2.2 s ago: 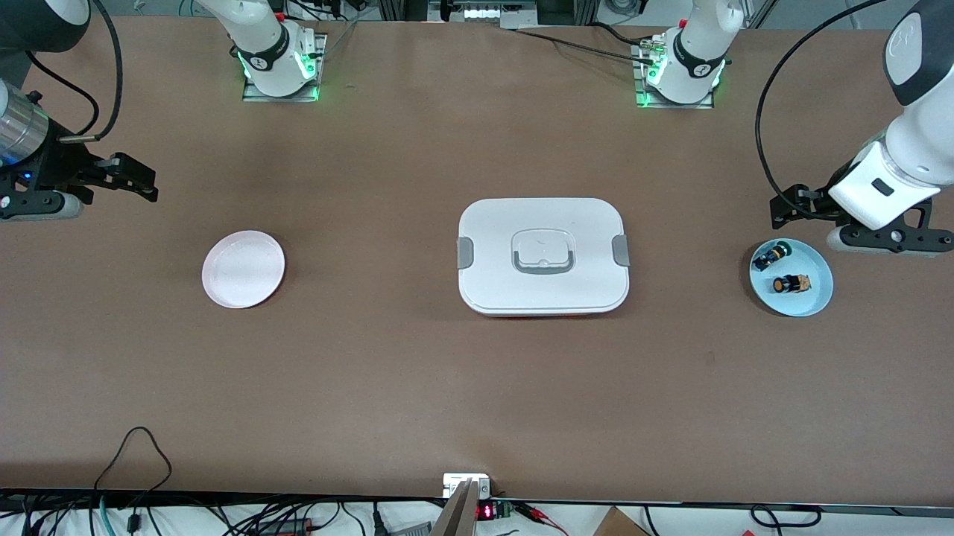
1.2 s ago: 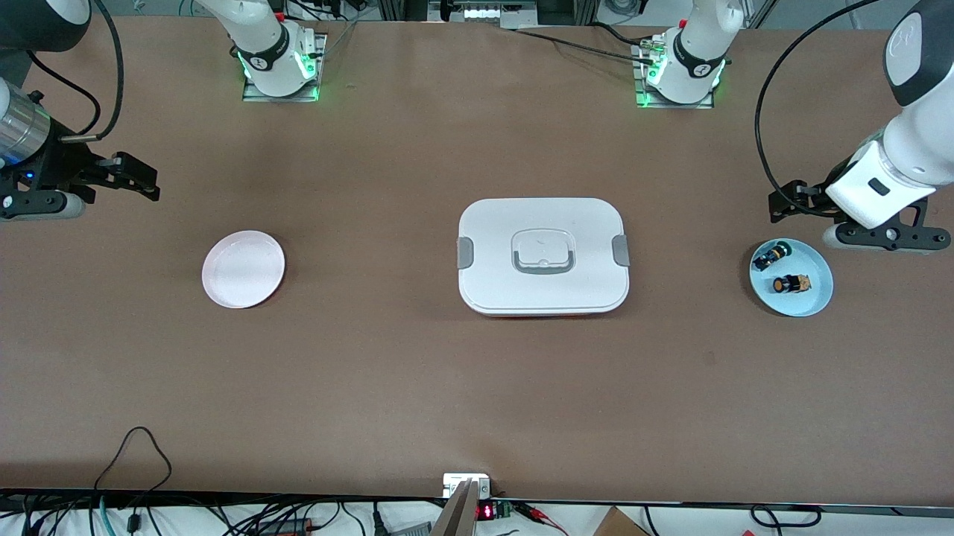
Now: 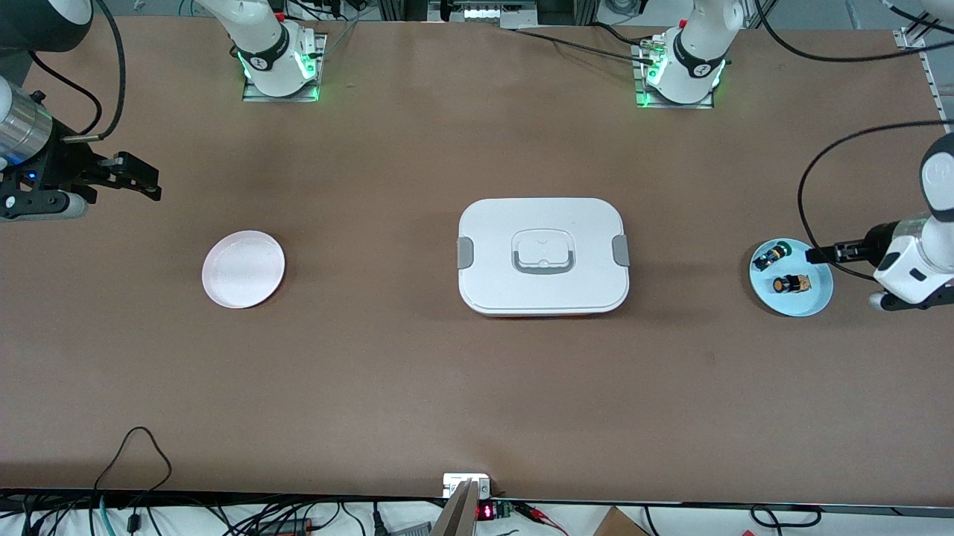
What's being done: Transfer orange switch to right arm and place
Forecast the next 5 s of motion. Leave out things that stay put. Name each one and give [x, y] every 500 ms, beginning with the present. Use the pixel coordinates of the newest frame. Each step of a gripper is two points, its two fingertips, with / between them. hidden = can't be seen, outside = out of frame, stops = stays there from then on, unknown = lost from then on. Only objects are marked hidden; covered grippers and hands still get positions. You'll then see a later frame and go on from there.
orange and black switch: [792, 283] [792, 283] [792, 283] [790, 281] [790, 277] [790, 269] [728, 260] [652, 246] [570, 230] [489, 213] [425, 206]
robot's left gripper: [808, 256]/[854, 250] [801, 286]/[842, 284] [780, 289]/[819, 288] [775, 286]/[807, 285] [775, 280]/[803, 280] [781, 267]/[810, 271] [713, 254]/[728, 265] [652, 233]/[647, 262] [557, 209]/[544, 246] [486, 189]/[477, 233] [406, 185]/[408, 230]
robot's right gripper: [95, 196]/[154, 194] [97, 197]/[156, 195] [98, 197]/[156, 195] [98, 197]/[157, 195] [123, 197]/[177, 191] [205, 193]/[240, 180] [273, 203]/[282, 191] [310, 201]/[297, 187] [342, 200]/[328, 185] [356, 202]/[344, 194] [382, 197]/[369, 192]

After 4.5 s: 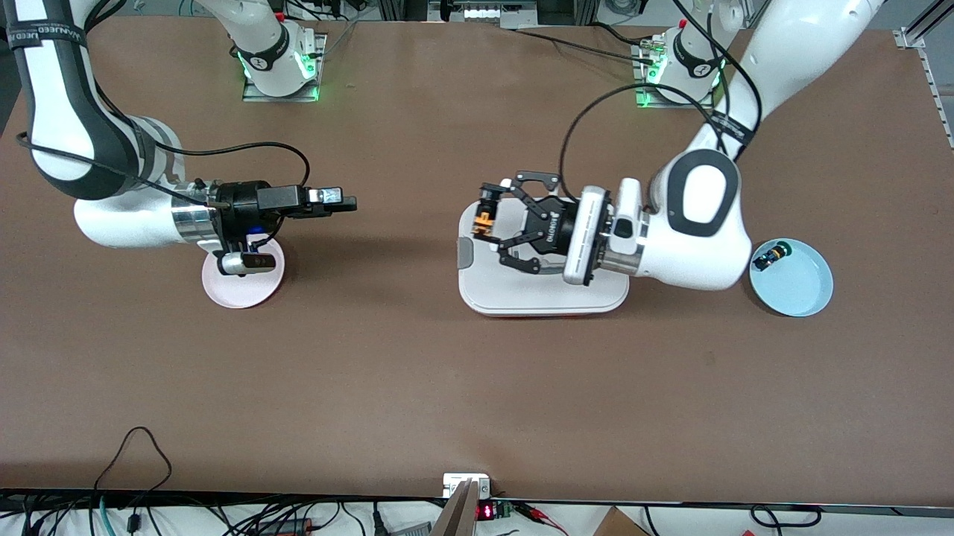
orange and black switch: [486, 213] [423, 205] [398, 203] [396, 203] [396, 203] [395, 204] [381, 198] [362, 190] [336, 188] [286, 207] [249, 235]
robot's left gripper: [483, 189]/[475, 233] [404, 185]/[406, 230] [386, 181]/[391, 226] [387, 182]/[391, 226] [387, 183]/[392, 227] [392, 172]/[397, 231] [425, 159]/[425, 220] [501, 139]/[504, 196] [582, 145]/[605, 189] [674, 197]/[724, 217] [747, 232]/[807, 234]
robot's right gripper: [357, 202]/[344, 194] [383, 196]/[370, 192] [404, 193]/[394, 194] [409, 192]/[402, 195] [409, 193]/[405, 195] [409, 193]/[404, 195] [394, 194]/[390, 195] [373, 182]/[377, 178] [336, 183]/[345, 176] [277, 205]/[289, 193] [225, 250]/[235, 232]

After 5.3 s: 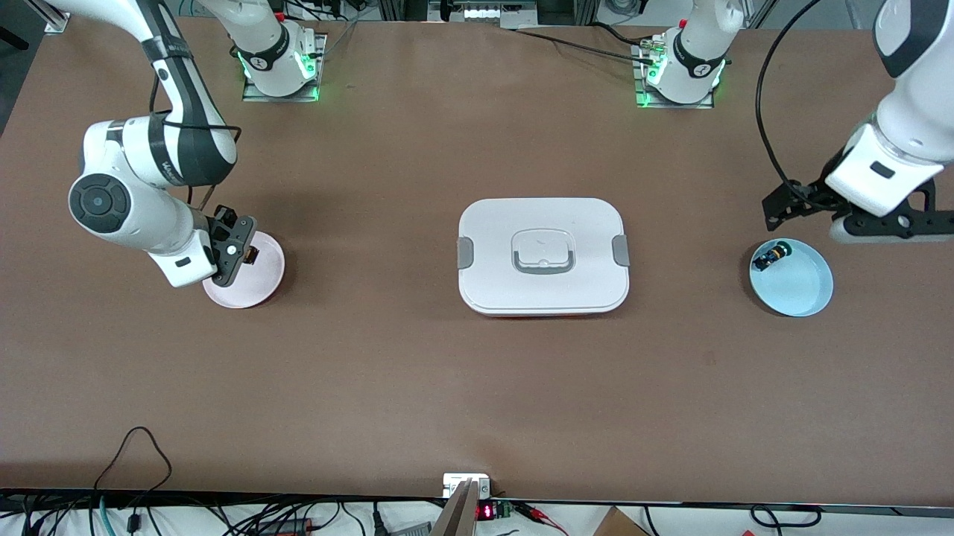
robot's left gripper: [769, 225]/[830, 223] [761, 211]/[821, 209] stops
robot's right gripper: [227, 260]/[235, 242] [227, 270]/[233, 254] [240, 272]/[245, 256] [232, 274]/[245, 248] [209, 263]/[242, 235] [204, 227]/[247, 215] [128, 224]/[188, 215] [111, 223]/[170, 221] [97, 218]/[157, 217] [95, 203]/[153, 204] [88, 192]/[147, 194]

